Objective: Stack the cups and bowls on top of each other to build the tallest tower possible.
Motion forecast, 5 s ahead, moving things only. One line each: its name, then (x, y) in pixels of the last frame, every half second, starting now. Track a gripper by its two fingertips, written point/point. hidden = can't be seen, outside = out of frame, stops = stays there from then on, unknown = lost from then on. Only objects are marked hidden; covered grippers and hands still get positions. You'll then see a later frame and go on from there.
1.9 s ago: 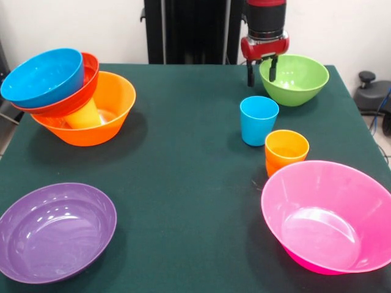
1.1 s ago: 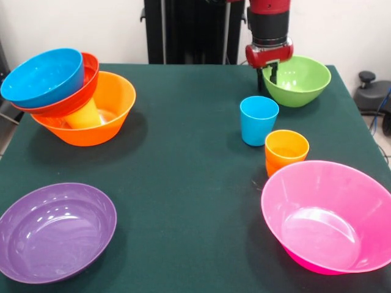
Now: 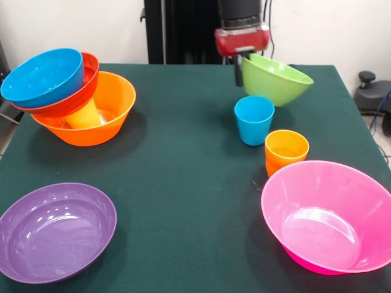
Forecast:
green bowl: (275, 79) (237, 58) (224, 35) (203, 20) (158, 16) (111, 14) (79, 17) (55, 29) (37, 40) (27, 43) (32, 51)
gripper: (249, 85)/(249, 85) (207, 63)/(207, 63) (193, 41)/(193, 41) (174, 21)/(174, 21) (129, 25)/(129, 25) (79, 25)/(79, 25) (52, 26)/(52, 26) (26, 44)/(26, 44) (7, 53)/(7, 53) outside (3, 63)/(3, 63)

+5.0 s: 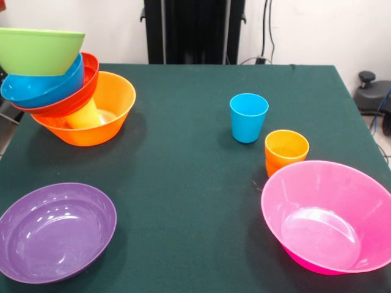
green bowl: (32, 51) (38, 57) (37, 60) (42, 64) (51, 62) (62, 54) (69, 54) (76, 58) (82, 59) (86, 59) (86, 58)
blue bowl: (44, 79) (44, 80) (44, 82) (45, 86) (51, 84) (59, 78) (65, 76) (70, 77) (75, 78) (79, 78) (82, 75)
red bowl: (56, 85) (56, 86) (56, 87) (58, 89) (62, 89) (65, 86) (69, 85) (74, 85) (78, 86) (81, 86) (81, 84)
gripper: (3, 63)/(3, 63) (10, 69)/(10, 69) (8, 73)/(8, 73) (13, 76)/(13, 76) (25, 76)/(25, 76) (38, 67)/(38, 67) (44, 66)/(44, 66) (51, 70)/(51, 70) (60, 73)/(60, 73) stops

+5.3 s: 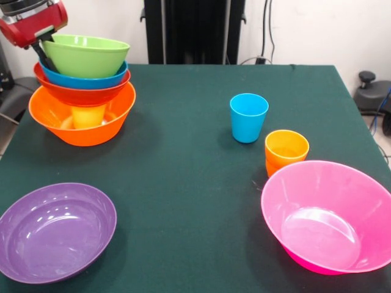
green bowl: (86, 57) (91, 59) (94, 72) (94, 76) (93, 76) (91, 77) (84, 78) (83, 79) (70, 79) (68, 79) (81, 79)
blue bowl: (84, 73) (89, 74) (88, 89) (88, 89) (88, 89) (87, 89) (84, 90) (82, 90) (73, 91) (71, 91) (81, 91)
red bowl: (82, 82) (85, 84) (86, 92) (86, 92) (85, 92) (85, 92) (81, 94) (80, 94) (70, 95) (69, 95) (78, 95)
gripper: (62, 72)/(62, 72) (70, 72)/(67, 74) (79, 67)/(61, 78) (79, 67)/(61, 78) (79, 67)/(61, 78) (72, 59)/(53, 70) (63, 52)/(42, 62) (60, 48)/(39, 58) (57, 43)/(35, 52) (49, 29)/(25, 38) (54, 23)/(30, 31)

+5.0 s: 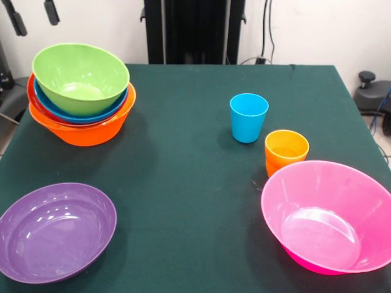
green bowl: (81, 79) (70, 79) (71, 79) (79, 79) (71, 79) (73, 79) (77, 79) (72, 79) stops
blue bowl: (81, 91) (73, 91) (75, 91) (80, 91) (73, 91) stops
red bowl: (78, 95) (70, 95) (71, 95) (76, 95) (70, 95) stops
gripper: (54, 23)/(30, 31) (99, 40)/(76, 46) (197, 56)/(176, 62) (234, 72)/(212, 78) (212, 89)/(188, 93) (177, 95)/(150, 99) (140, 102)/(112, 107) (122, 138)/(92, 144) (110, 162)/(80, 169) (100, 178)/(69, 187) (103, 186)/(74, 196)

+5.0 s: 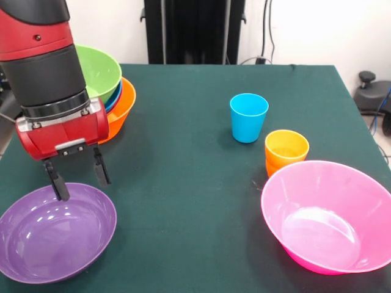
shallow purple bowl: (54, 233) (54, 233) (54, 233) (54, 233) (54, 233) (54, 233) (54, 233) (54, 232) (54, 231) (51, 233) (41, 239)
gripper: (103, 186)/(74, 196) (104, 188)/(75, 198) (108, 185)/(80, 195) (114, 186)/(86, 196) (119, 197)/(92, 206) (127, 201)/(102, 210) (133, 204)/(109, 214) (138, 209)/(114, 219) (128, 214)/(104, 223) (118, 218)/(93, 227) (106, 224)/(101, 226)

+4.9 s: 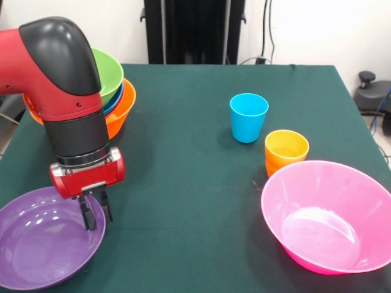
shallow purple bowl: (42, 238) (37, 242) (10, 222) (2, 162) (0, 113) (0, 80) (15, 62) (33, 54) (31, 47) (53, 42) (62, 37)
gripper: (108, 223)/(102, 225) (103, 226)/(98, 228) (78, 204)/(78, 204) (44, 150)/(44, 150) (25, 107)/(25, 107) (33, 74)/(33, 74) (66, 54)/(66, 54) (98, 48)/(98, 48) (88, 39)/(88, 39) (108, 36)/(108, 36) (122, 30)/(122, 30)

